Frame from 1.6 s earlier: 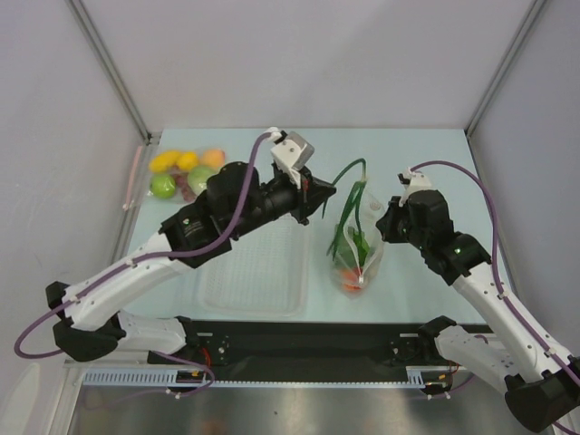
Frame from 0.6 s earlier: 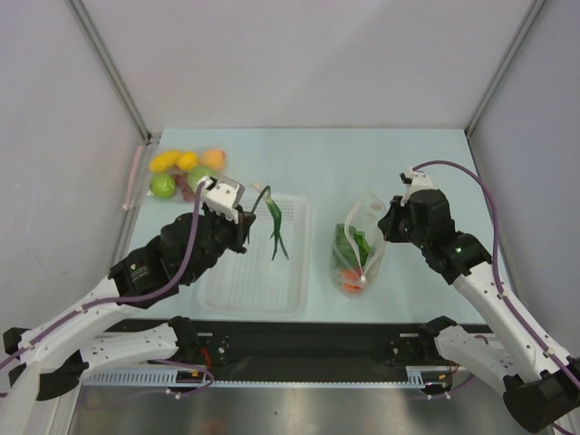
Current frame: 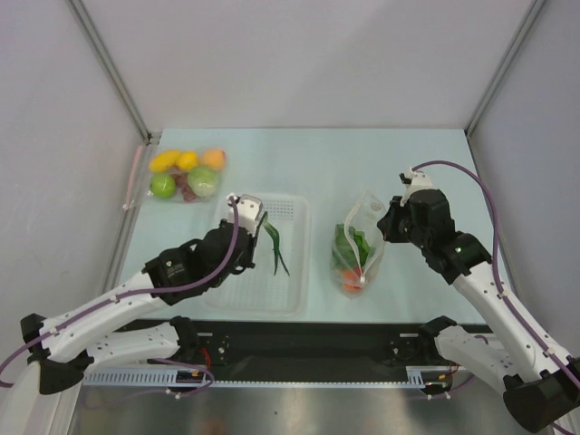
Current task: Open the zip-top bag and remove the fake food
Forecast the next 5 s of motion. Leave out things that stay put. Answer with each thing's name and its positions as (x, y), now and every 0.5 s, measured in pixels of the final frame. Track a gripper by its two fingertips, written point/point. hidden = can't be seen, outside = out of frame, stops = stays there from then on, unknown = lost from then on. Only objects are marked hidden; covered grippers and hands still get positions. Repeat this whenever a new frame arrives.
green spring onion: (273, 240) (282, 247) (290, 254) stops
robot's left gripper: (254, 239)/(254, 239) (252, 247)/(266, 252) (246, 242)/(276, 253) (255, 230)/(285, 243) (293, 203)/(322, 219) (343, 212)/(367, 233) (360, 229)/(377, 247) (350, 235)/(366, 252) (338, 228)/(357, 250) (344, 248)/(344, 248) (354, 244)/(354, 244)
robot's right gripper: (380, 223)/(380, 223) (379, 223)/(379, 223) (379, 223)/(379, 223) (379, 223)/(379, 223) (376, 225)/(376, 225) (364, 230)/(364, 230) (370, 232)/(370, 232) (373, 233)/(373, 233) stops

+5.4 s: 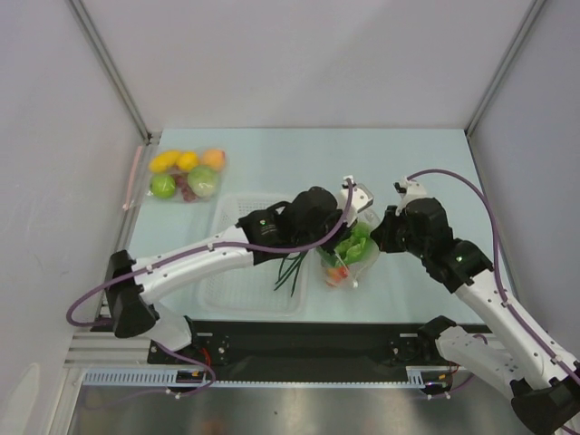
green and white lettuce: (350, 244) (346, 240) (342, 235) (338, 232) (339, 229) (346, 229) (356, 225) (358, 242) (362, 253) stops
red tomato: (337, 274) (330, 273) (323, 272) (320, 274) (321, 274) (328, 275) (346, 257) (374, 260) hidden hidden hidden
clear zip-top bag with white dots: (351, 249) (346, 248) (340, 246) (337, 246) (337, 246) (343, 251) (355, 242) (364, 246) (367, 251) (371, 246) (370, 244)
robot's left gripper: (349, 233)/(349, 233) (331, 232)/(331, 232) (330, 223)/(330, 223) (326, 221)/(326, 221) (330, 214)/(330, 214) (340, 214)/(340, 214) (338, 218)/(338, 218) (343, 242)/(343, 242) (349, 258)/(350, 261) (348, 267)/(356, 280) (345, 261)/(355, 272)
robot's right gripper: (373, 234)/(373, 234) (374, 234)/(374, 234) (372, 236)/(372, 236) (370, 232)/(370, 232) (368, 231)/(368, 231) (371, 231)/(371, 231) (386, 228)/(386, 228) (384, 226)/(384, 226) (380, 231)/(380, 231) (374, 232)/(374, 232) (373, 230)/(373, 230)

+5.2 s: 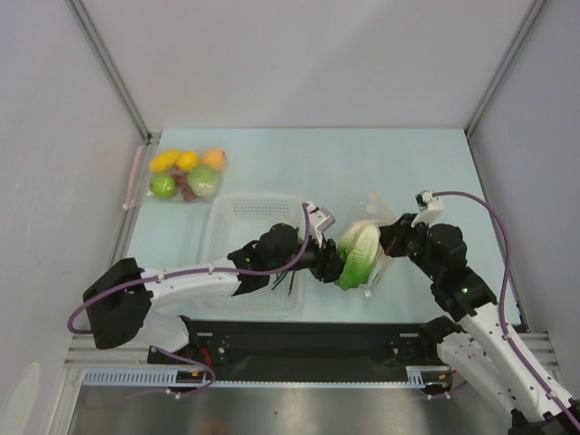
green and white lettuce: (359, 256) (364, 260) (363, 255) (361, 249) (368, 246) (373, 228) (374, 220) (373, 223) (370, 230) (350, 225) (298, 197)
red tomato: hidden hidden hidden (345, 288) (341, 290) hidden hidden hidden hidden (354, 217) (362, 217)
clear zip-top bag with white dots: (369, 244) (368, 249) (363, 256) (357, 262) (357, 267) (379, 226) (388, 209) (382, 222) (373, 219) (368, 217) (374, 217)
robot's left gripper: (347, 259)/(355, 268) (362, 273)/(362, 273) (361, 252)/(361, 252) (357, 244)/(357, 244) (373, 235)/(373, 235) (366, 227)/(366, 227) (359, 223)/(359, 223) (360, 227)/(360, 227) (353, 229)/(353, 229) (352, 233)/(352, 233) (283, 201)/(283, 201)
robot's right gripper: (373, 230)/(373, 230) (372, 229)/(372, 229) (368, 233)/(368, 233) (364, 239)/(364, 239) (368, 243)/(368, 243) (372, 252)/(376, 252) (374, 247)/(378, 247) (371, 256)/(371, 256) (377, 251)/(377, 251) stops

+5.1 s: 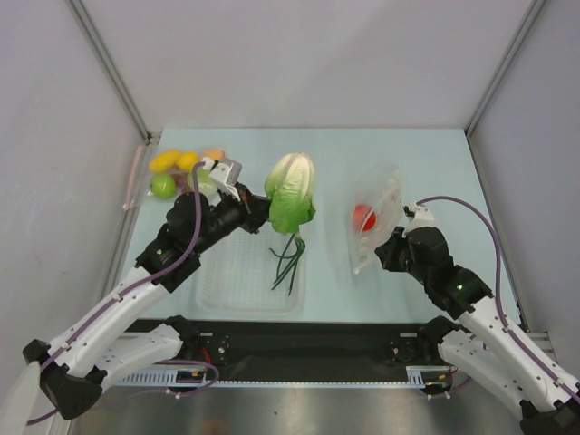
green and white lettuce: (291, 193) (254, 236) (250, 259) stops
red tomato: (363, 217) (362, 217) (361, 217) (360, 217) (360, 217) (359, 219) (362, 223) (365, 226) stops
clear zip-top bag with white dots: (374, 217) (372, 217) (369, 217) (366, 216) (365, 216) (365, 217) (359, 221) (355, 225) (356, 227) (359, 231) (363, 236)
robot's left gripper: (279, 202)/(279, 202) (244, 241)/(244, 241) (226, 240)/(256, 245) (236, 215)/(265, 222) (314, 225)/(340, 242) (334, 222)/(358, 237) (334, 230)/(334, 230) (331, 240)/(331, 240) (331, 241)/(331, 241) (313, 228)/(333, 240) (325, 237)/(325, 237)
robot's right gripper: (377, 249)/(377, 249) (375, 249)/(375, 249) (374, 249)/(374, 249) (372, 246)/(372, 246) (365, 247)/(365, 247) (362, 249)/(362, 249) (365, 233)/(382, 231) (376, 211)/(402, 214) (371, 212)/(389, 215) (380, 220)/(380, 220) (381, 223)/(381, 223)

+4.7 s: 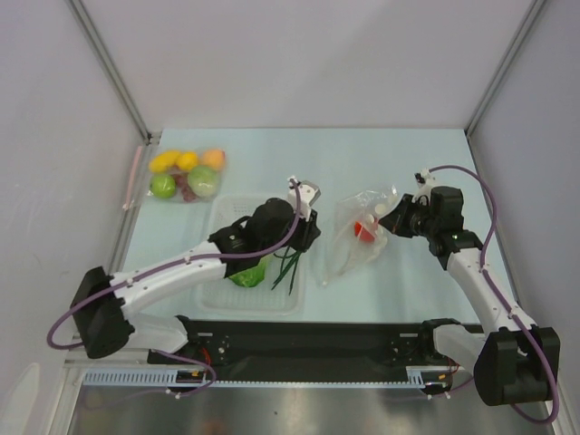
red tomato: (366, 228) (367, 227) (368, 228) (370, 230) (369, 234) (371, 233) (371, 230) (366, 229) (354, 234) (349, 240) (347, 246)
clear zip-top bag with white dots: (361, 233) (364, 237) (364, 238) (364, 241) (361, 249) (362, 246) (365, 239) (366, 238) (363, 244) (361, 251) (360, 256)
robot's left gripper: (313, 228)/(320, 232) (335, 248)/(335, 248) (349, 263)/(349, 263) (347, 254)/(349, 256) (350, 247)/(361, 256) (348, 251)/(363, 263) (348, 252)/(363, 264) (347, 251)/(363, 263) (344, 248)/(360, 260) (338, 242)/(356, 253) (344, 241)/(361, 253)
robot's right gripper: (381, 221)/(381, 221) (382, 224)/(382, 224) (382, 224)/(382, 224) (383, 230)/(383, 230) (377, 239)/(377, 239) (370, 239)/(382, 242) (382, 217)/(401, 223) (374, 210)/(390, 216) (362, 222)/(365, 223) (366, 236)/(366, 236) (366, 239)/(366, 239)

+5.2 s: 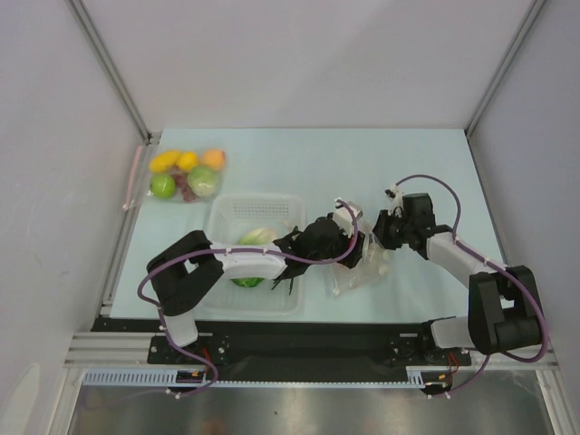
red tomato: (346, 247) (345, 252) hidden hidden hidden hidden (348, 258) (316, 263) (272, 251) (262, 270) (256, 295)
robot's left gripper: (348, 239)/(365, 252) (341, 236)/(359, 247) (339, 237)/(359, 248) (338, 242)/(359, 253) (333, 252)/(354, 264) (334, 252)/(354, 265) (341, 257)/(360, 273) (315, 261)/(330, 279) (257, 257)/(279, 267) (253, 265)/(280, 278) (248, 256)/(276, 268)
robot's right gripper: (365, 242)/(365, 242) (364, 242)/(364, 242) (364, 244)/(364, 244) (364, 244)/(364, 244) (364, 245)/(364, 245) (369, 244)/(369, 244) (376, 241)/(376, 241) (378, 240)/(378, 240) stops

